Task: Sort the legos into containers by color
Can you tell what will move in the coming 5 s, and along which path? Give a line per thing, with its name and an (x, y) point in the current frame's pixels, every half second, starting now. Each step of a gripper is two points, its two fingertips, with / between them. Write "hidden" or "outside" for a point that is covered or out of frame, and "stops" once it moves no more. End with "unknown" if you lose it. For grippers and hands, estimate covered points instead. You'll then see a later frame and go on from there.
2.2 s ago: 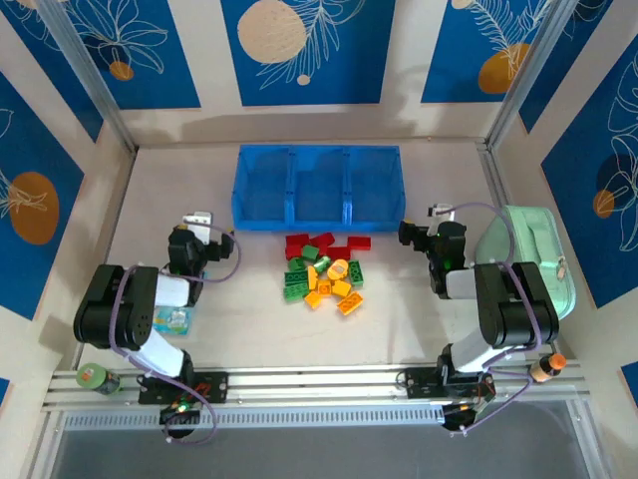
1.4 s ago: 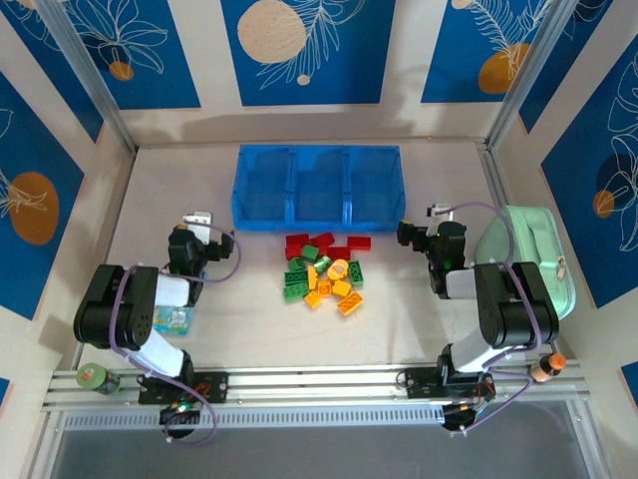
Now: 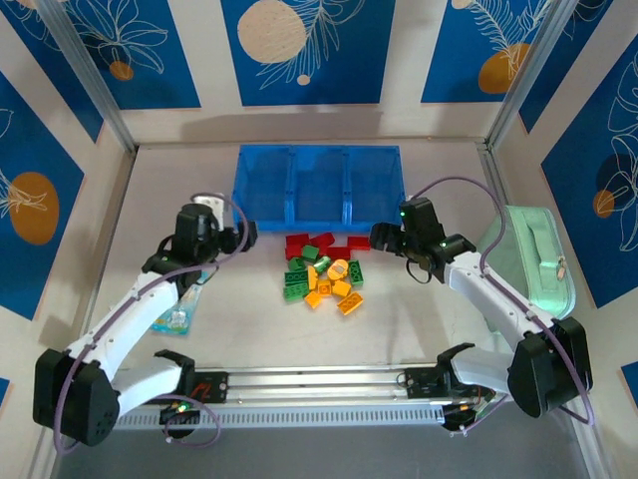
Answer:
robot's left gripper: (219, 226)/(250, 226) (253, 261)/(279, 264) (269, 280)/(292, 283) (277, 290)/(298, 292) (280, 288)/(299, 289) (254, 292)/(278, 293) (264, 282)/(293, 285) (272, 283)/(300, 285) (279, 286)/(302, 289) (271, 275)/(292, 278) (247, 225)/(268, 224)
robot's right gripper: (379, 235)/(409, 240) (375, 253)/(401, 257) (365, 264)/(389, 267) (361, 268)/(385, 271) (362, 268)/(386, 271) (363, 266)/(387, 270) (366, 265)/(391, 269) (369, 266)/(394, 270) stops

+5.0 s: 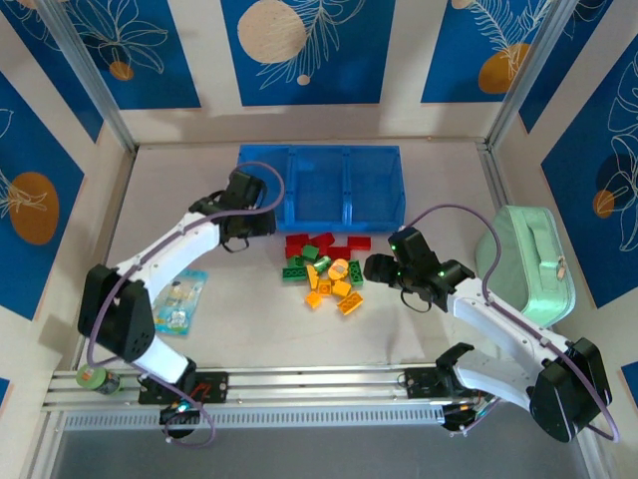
small red lego brick: (293, 251) (293, 251) (293, 251) (293, 251) (293, 251) (293, 251) (293, 251) (290, 253) (285, 254) (302, 234) (339, 208)
robot's left gripper: (247, 226)/(268, 224) (264, 194)/(284, 192) (304, 179)/(323, 180) (304, 172)/(334, 175) (288, 216)/(315, 220) (284, 242)/(307, 244) (281, 244)/(301, 244) (283, 247)/(298, 247) (279, 248)/(291, 248) (283, 238)/(295, 238) (341, 186)/(352, 186)
robot's right gripper: (372, 267)/(396, 272) (374, 267)/(398, 273) (373, 266)/(397, 271) (373, 266)/(397, 272) (373, 268)/(397, 273) (370, 268)/(394, 273) (370, 268)/(393, 273) (370, 268)/(393, 273) (369, 267)/(392, 272) (376, 267)/(400, 273) (393, 272)/(416, 281)

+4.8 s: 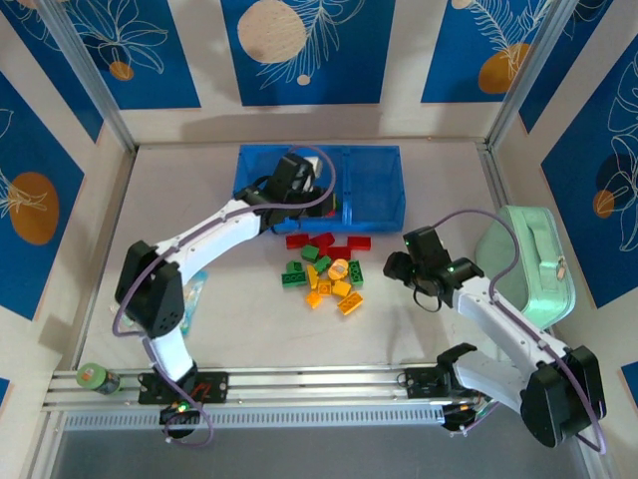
small red lego brick: (328, 210) (354, 205) (381, 201) (383, 203) (379, 208) hidden hidden hidden hidden (379, 208) (380, 208)
red rectangular lego brick: (359, 242) (359, 242) (359, 242) (359, 242) (359, 242) (359, 242) (361, 243) (358, 243) hidden (350, 205) (374, 184)
robot's left gripper: (318, 202)/(329, 203) (365, 178)/(375, 178) (368, 157)/(395, 162) (332, 168)/(362, 178) (271, 246)/(297, 250) (250, 264)/(276, 265) (244, 266)/(270, 267) (243, 267)/(267, 268) (240, 274)/(264, 274) (236, 282)/(259, 282) (239, 285)/(261, 285)
robot's right gripper: (394, 267)/(417, 277) (392, 271)/(415, 281) (389, 272)/(413, 281) (384, 273)/(409, 280) (358, 259)/(381, 262) (349, 243)/(376, 245) (348, 241)/(374, 242) (354, 245)/(374, 246) (340, 214)/(361, 214) (345, 204)/(366, 203) (370, 181)/(390, 183)

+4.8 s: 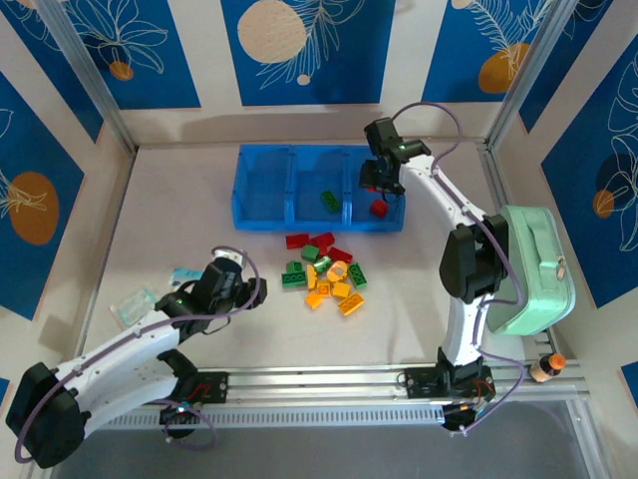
robot's left gripper: (238, 283)/(260, 284) (241, 283)/(264, 283) (255, 284)/(278, 285) (273, 277)/(296, 278) (280, 276)/(299, 276) (280, 276)/(291, 276) (270, 280)/(295, 280) (276, 280)/(302, 281) (280, 280)/(306, 282) (281, 281)/(306, 283) (281, 277)/(302, 279)
robot's right gripper: (369, 183)/(390, 186) (361, 173)/(393, 177) (356, 194)/(390, 196) (360, 224)/(391, 227) (364, 234)/(394, 238) (366, 239)/(396, 243) (368, 240)/(398, 245) (370, 241)/(400, 247) (375, 242)/(404, 249) (379, 243)/(409, 251) (381, 245)/(410, 253)

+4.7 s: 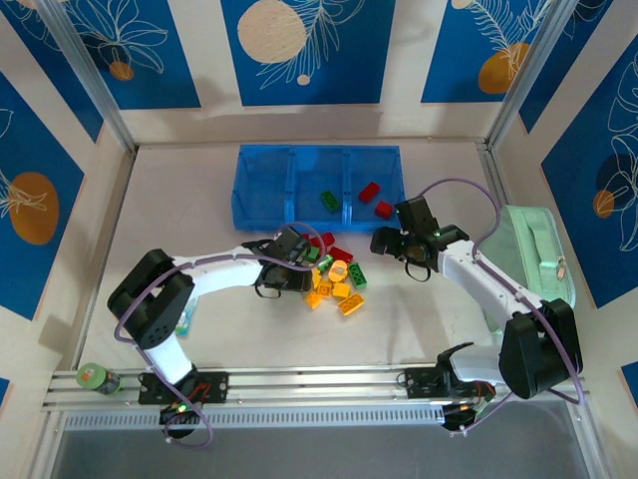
red rectangular lego brick: (297, 241) (297, 241) (297, 241) hidden hidden hidden (297, 241) (297, 241) (295, 243) (288, 253) (278, 265)
robot's left gripper: (283, 281)/(304, 283) (285, 262)/(306, 264) (299, 201)/(319, 203) (302, 179)/(332, 183) (278, 224)/(302, 228) (278, 239)/(298, 241) (280, 241)/(297, 242) (283, 234)/(297, 234) (280, 239)/(293, 239) (261, 260)/(274, 259) (256, 259)/(278, 260)
robot's right gripper: (381, 244)/(410, 252) (381, 248)/(410, 255) (379, 255)/(408, 262) (373, 262)/(402, 268) (372, 261)/(401, 267) (368, 264)/(397, 270) stops

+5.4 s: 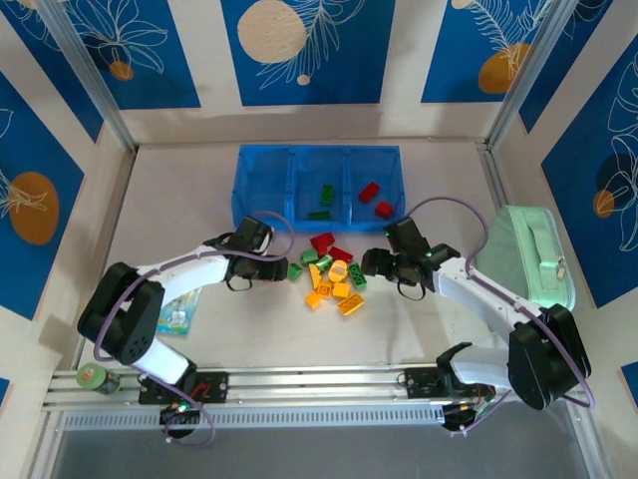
red rectangular lego brick: (271, 274) hidden hidden hidden (336, 196) (368, 183) (367, 206) stops
orange rectangular lego brick: (350, 303) (350, 303) (350, 303) (350, 303) (350, 303) (350, 303) (350, 303) (350, 303) (351, 306) (351, 310) (339, 287)
robot's left gripper: (259, 269)/(282, 271) (265, 282)/(285, 285) (268, 275)/(284, 278) (283, 248)/(292, 249) (338, 205)/(347, 208) (363, 190)/(371, 192) (351, 187)/(376, 194) (291, 229)/(318, 240) (261, 257)/(290, 266) (253, 267)/(283, 275) (248, 271)/(277, 279)
robot's right gripper: (370, 265)/(397, 271) (370, 267)/(396, 273) (374, 268)/(400, 274) (397, 266)/(421, 277) (394, 269)/(418, 280) (388, 271)/(412, 281) (377, 276)/(406, 284) (351, 298)/(379, 298) (340, 302)/(362, 300) (347, 305)/(358, 304) (338, 292)/(347, 291)

